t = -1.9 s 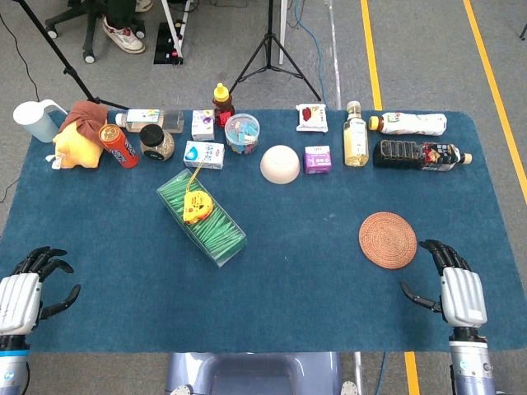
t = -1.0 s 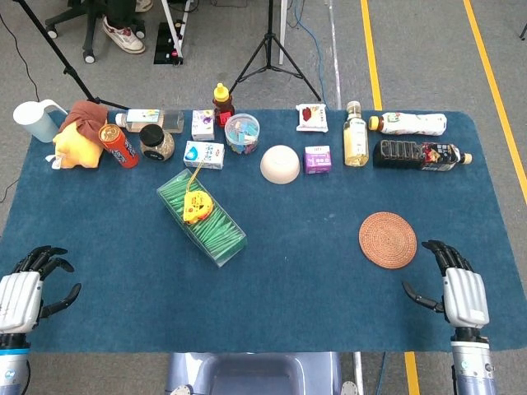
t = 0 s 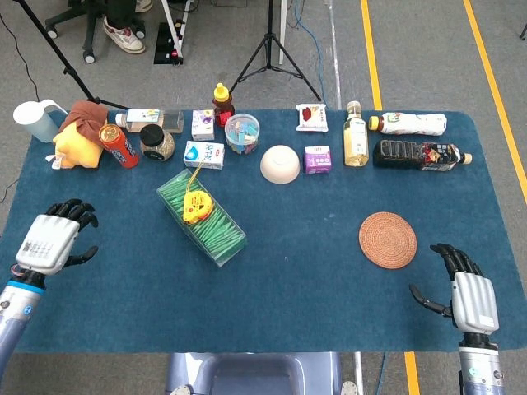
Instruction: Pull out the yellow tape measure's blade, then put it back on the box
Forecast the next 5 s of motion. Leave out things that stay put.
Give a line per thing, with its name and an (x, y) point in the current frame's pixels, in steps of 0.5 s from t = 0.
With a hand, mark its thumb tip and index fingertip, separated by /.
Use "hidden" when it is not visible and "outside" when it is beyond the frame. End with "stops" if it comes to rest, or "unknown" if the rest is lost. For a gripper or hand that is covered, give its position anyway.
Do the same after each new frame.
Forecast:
yellow tape measure: (198, 206) (198, 206) (198, 206) (201, 205) (203, 205) (203, 206) (203, 206) (205, 204) (207, 202) (209, 201) (217, 206)
left robot hand: (97, 247)/(96, 226) (137, 226)/(146, 182) (168, 216)/(180, 174) (190, 219)/(206, 179) (200, 220)/(217, 180) (194, 218)/(214, 178) (198, 217)/(219, 179) (202, 217)/(217, 188) (203, 216)/(216, 189) (206, 214)/(218, 188) (213, 220)/(228, 192)
right robot hand: (411, 286)/(431, 246) (417, 286)/(440, 246) (427, 287)/(453, 248) (431, 286)/(458, 247) (434, 285)/(461, 246) (430, 283)/(457, 245) (431, 284)/(459, 244) (433, 283)/(461, 244) (433, 282)/(462, 244) (427, 281)/(454, 241) (397, 276)/(418, 233)

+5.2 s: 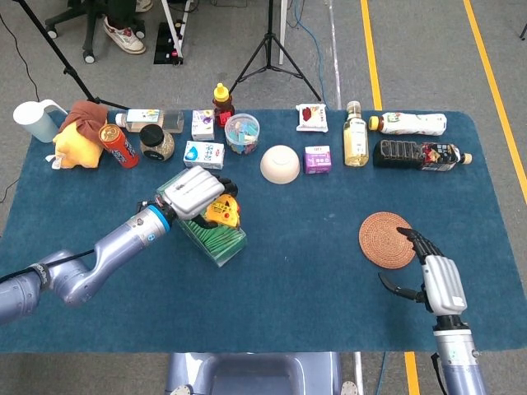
yellow tape measure: (222, 211) (250, 215) (271, 216) (284, 216) (290, 215) (295, 216) (292, 216) (290, 216) (287, 215) (283, 213) (281, 211)
left robot hand: (217, 225)/(235, 196) (245, 229)/(263, 200) (265, 231)/(283, 201) (279, 231)/(295, 201) (286, 229)/(300, 200) (291, 231)/(305, 201) (288, 232)/(301, 202) (286, 231)/(299, 202) (283, 230)/(296, 201) (279, 227)/(293, 199) (277, 225)/(291, 197)
right robot hand: (380, 273)/(397, 229) (343, 263)/(361, 214) (319, 252)/(344, 201) (308, 243)/(334, 194) (302, 240)/(327, 192) (300, 236)/(326, 189) (300, 234)/(326, 188) (302, 232)/(329, 187) (308, 226)/(332, 186) (315, 222)/(328, 199) (319, 221)/(321, 216)

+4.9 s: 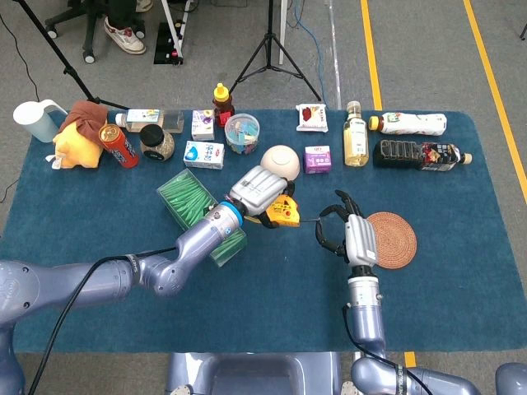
yellow tape measure: (282, 211) (281, 211) (281, 213) (277, 211) (251, 200) (221, 189) (184, 180) (190, 183) (229, 192) (248, 195) (240, 193)
left robot hand: (278, 225)/(291, 197) (277, 225)/(290, 197) (277, 227)/(290, 199) (273, 225)/(286, 197) (247, 214)/(260, 185) (216, 203)/(228, 174) (180, 194)/(192, 165) (186, 197)/(198, 168) (224, 206)/(237, 177) (244, 210)/(256, 180) (235, 208)/(247, 178)
right robot hand: (319, 221)/(320, 216) (321, 221)/(324, 218) (323, 222)/(324, 219) (329, 221)/(331, 218) (348, 216)/(350, 213) (371, 211)/(375, 208) (385, 210)/(389, 207) (382, 210)/(385, 207) (344, 213)/(346, 210) (326, 211)/(326, 203) (329, 215)/(343, 182)

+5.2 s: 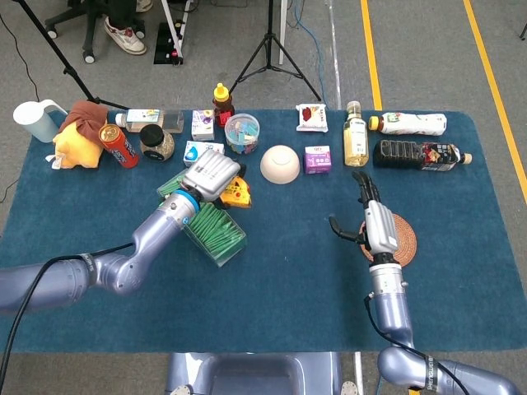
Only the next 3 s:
yellow tape measure: (234, 193) (177, 197) (183, 199) (188, 204) stops
left robot hand: (229, 207)/(241, 177) (174, 211)/(184, 182) (179, 214)/(189, 185) (182, 217)/(197, 184) (179, 205)/(195, 156) (103, 209)/(98, 194) (38, 251)/(26, 246)
right robot hand: (331, 217)/(353, 173) (343, 217)/(366, 174) (350, 219)/(374, 176) (357, 219)/(382, 176) (365, 217)/(389, 173) (384, 226)/(394, 206) (402, 244)/(410, 234)

